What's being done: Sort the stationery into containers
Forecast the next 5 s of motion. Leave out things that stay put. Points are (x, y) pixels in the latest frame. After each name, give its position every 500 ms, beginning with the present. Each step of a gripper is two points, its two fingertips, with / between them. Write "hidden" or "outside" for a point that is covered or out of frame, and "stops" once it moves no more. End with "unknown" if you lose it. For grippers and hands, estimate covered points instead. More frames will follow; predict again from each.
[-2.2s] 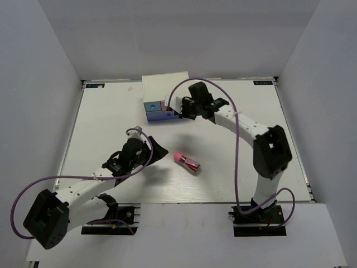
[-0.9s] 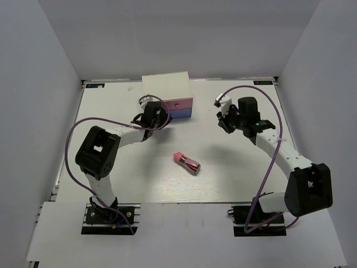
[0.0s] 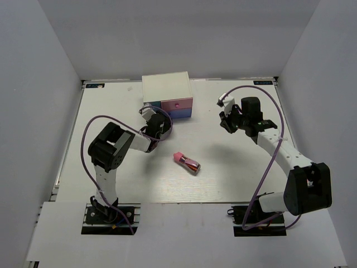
small white drawer cabinet: (167, 96) (167, 96) (167, 96) (167, 96) (168, 99) (168, 105) (168, 107) (168, 108) (166, 107) stops
wide blue drawer: (168, 106) (168, 106) (168, 106) (168, 106) (169, 110) (169, 116) (168, 117) (168, 118) (167, 119) (167, 122) (167, 125)
robot's left gripper: (166, 122)/(170, 118) (167, 117)/(171, 114) (167, 115)/(170, 113) (168, 115)/(170, 114) (168, 120)/(171, 119) (168, 126)/(170, 124) (168, 127)/(170, 126) (168, 129)/(170, 127) (168, 129)/(170, 128) (166, 134)/(168, 133) (165, 141)/(174, 137)
robot's right gripper: (221, 124)/(222, 123) (222, 125)/(223, 124) (222, 125)/(223, 124) (222, 125)/(223, 124) (221, 126)/(222, 125) (216, 130)/(219, 126) (198, 120)/(200, 105) (182, 118)/(182, 104) (181, 110)/(181, 108) (179, 109)/(179, 107) (178, 115)/(179, 103)

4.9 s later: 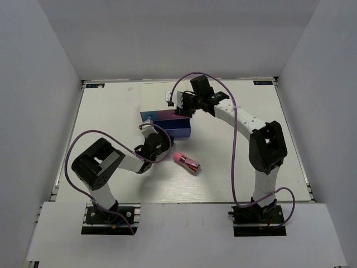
pink-capped tube of pens: (187, 162) (187, 162) (187, 162) (187, 162) (187, 162) (187, 162) (186, 164) (181, 157) (170, 135) hidden hidden
robot's left gripper: (166, 140)/(172, 136) (162, 139)/(171, 134) (149, 147)/(162, 141) (134, 157)/(147, 150) (128, 164)/(141, 155) (127, 165)/(140, 156) stops
robot's right gripper: (178, 113)/(179, 103) (181, 120)/(182, 105) (191, 133)/(194, 115) (187, 161)/(188, 152) (185, 168)/(190, 153) (185, 166)/(188, 155) (185, 168)/(187, 160) (182, 167)/(184, 159) (169, 138)/(170, 129) (170, 129)/(169, 120) (167, 127)/(166, 118)

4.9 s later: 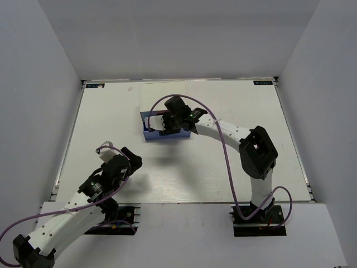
wide blue drawer: (167, 125) (167, 125) (167, 125) (167, 125) (167, 125) (167, 125) (167, 124) (166, 119) (166, 115) stops
robot's left gripper: (127, 167)/(140, 158) (127, 168)/(140, 158) (127, 167)/(140, 158) (127, 167)/(140, 158) (127, 167)/(140, 158) (128, 167)/(140, 158) (127, 168)/(140, 159) (127, 168)/(140, 159) (127, 168)/(140, 159) (128, 165)/(141, 156) (135, 157)/(149, 151)
robot's right gripper: (168, 128)/(167, 120) (167, 126)/(166, 118) (167, 127)/(166, 118) (169, 130)/(168, 121) (168, 128)/(167, 118) (168, 139)/(168, 139) (170, 137)/(170, 137) (171, 127)/(171, 127) (171, 123)/(171, 123) (172, 132)/(173, 127) (182, 105)/(194, 89)

